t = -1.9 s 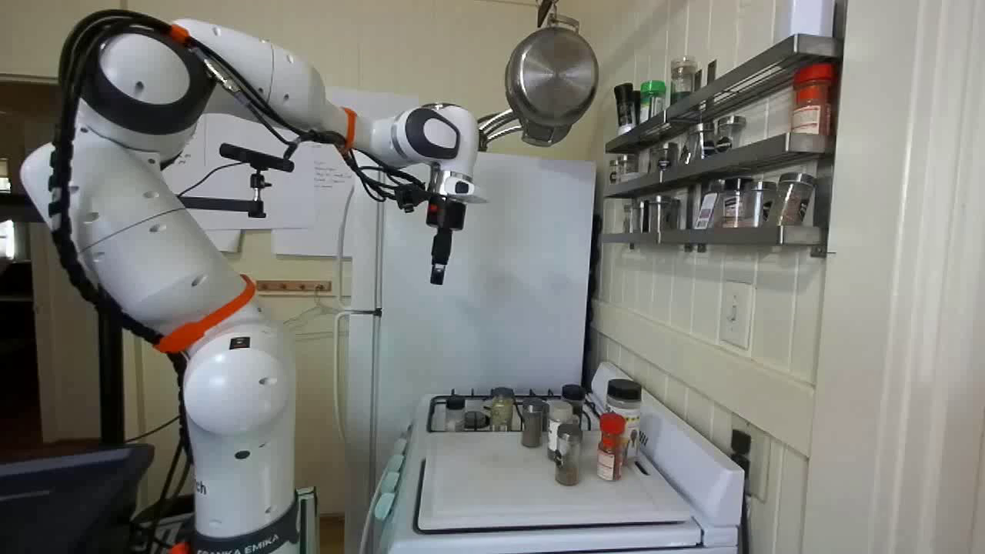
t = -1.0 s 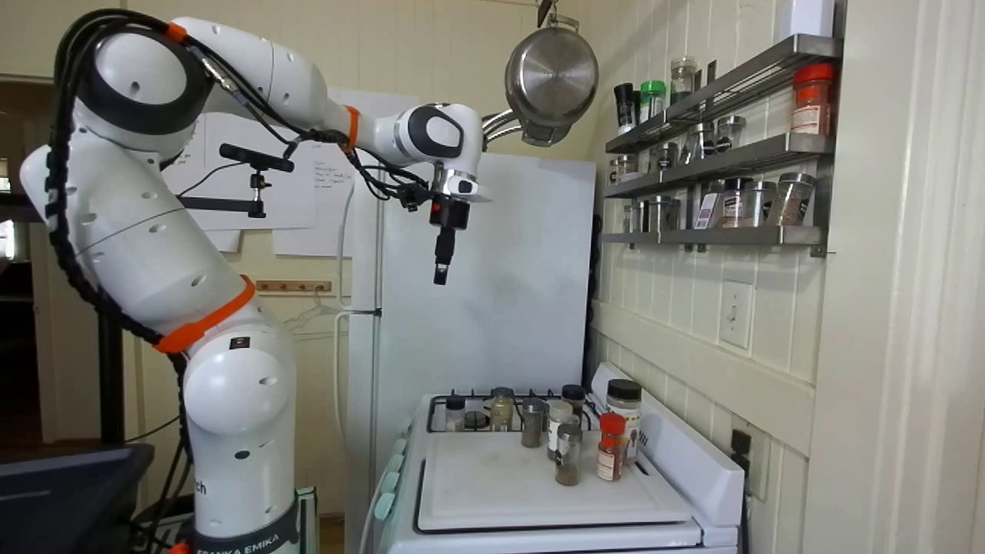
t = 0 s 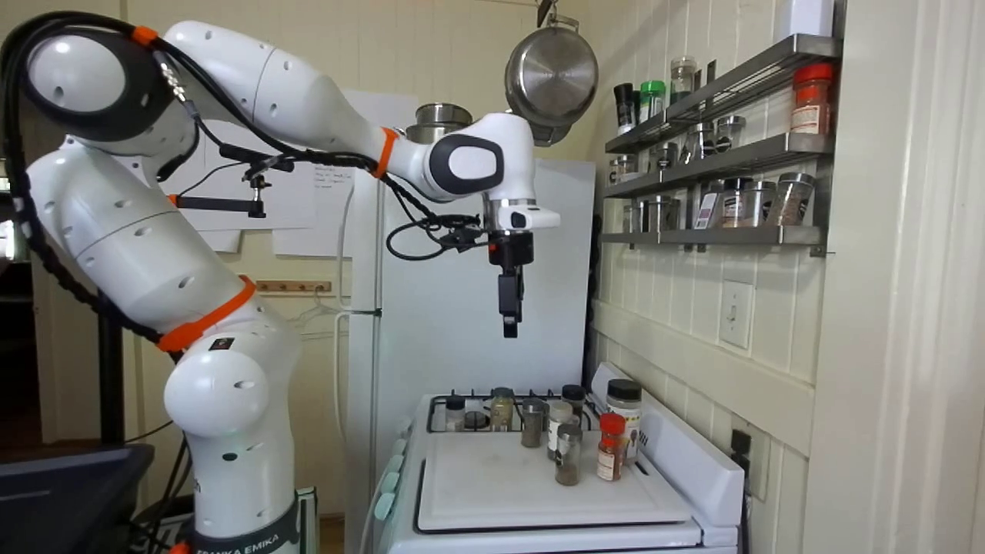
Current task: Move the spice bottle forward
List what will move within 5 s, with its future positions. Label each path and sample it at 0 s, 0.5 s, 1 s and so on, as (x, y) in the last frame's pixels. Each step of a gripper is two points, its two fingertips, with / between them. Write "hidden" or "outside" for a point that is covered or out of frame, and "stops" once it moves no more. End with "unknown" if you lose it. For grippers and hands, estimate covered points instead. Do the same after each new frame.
gripper: (512, 338)/(516, 325) (523, 362)/(526, 343) (550, 376)/(546, 355) (566, 408)/(557, 384) (575, 427)/(566, 406) (579, 432)/(571, 412) (576, 438)/(569, 420) (574, 442)/(568, 426) (575, 441)/(569, 426) (580, 434)/(574, 420) (578, 433)/(572, 419)

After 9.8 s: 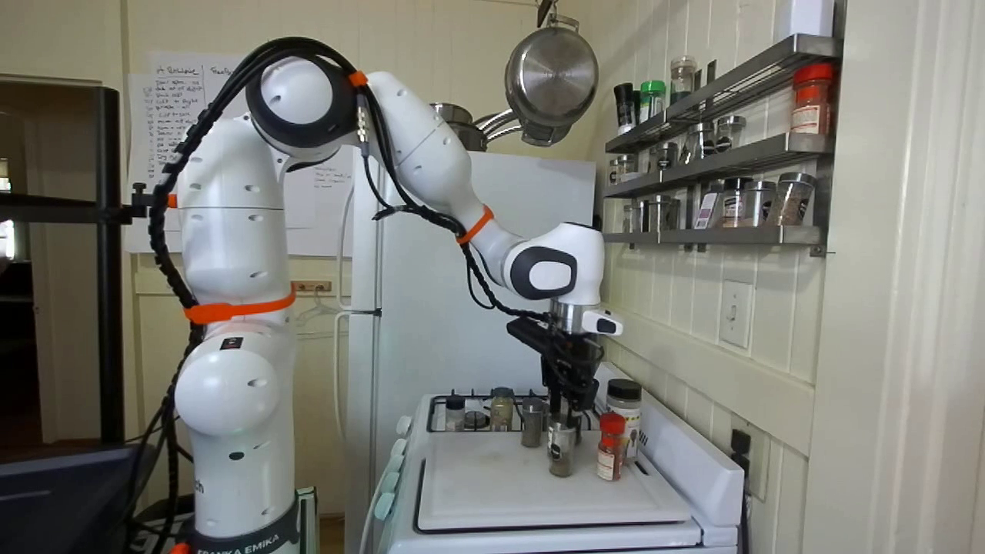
gripper: (571, 427)/(555, 414) (570, 425)/(554, 413) (574, 424)/(552, 410) (559, 395)/(535, 377) (559, 392)/(536, 375) (576, 403)/(547, 391) (583, 404)/(553, 392) (578, 405)/(547, 393) (570, 414)/(541, 402) (569, 424)/(542, 414) (572, 426)/(544, 417)

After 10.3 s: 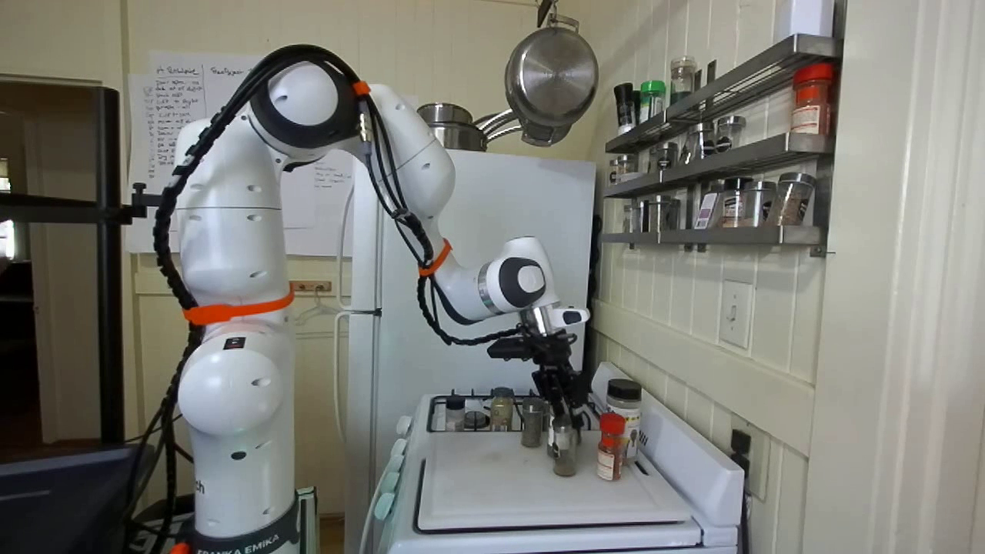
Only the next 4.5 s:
round metal jar lid: (565, 420) (566, 414) (546, 416) (524, 419) (502, 422) (487, 443) (489, 459) stops
gripper: (579, 426)/(563, 423) (578, 418)/(563, 415) (558, 410)/(544, 406) (534, 410)/(522, 404) (509, 425)/(497, 418) (496, 449)/(484, 441) (500, 465)/(486, 456) (512, 447)/(486, 433) (495, 411)/(475, 398) (484, 359)/(472, 358)

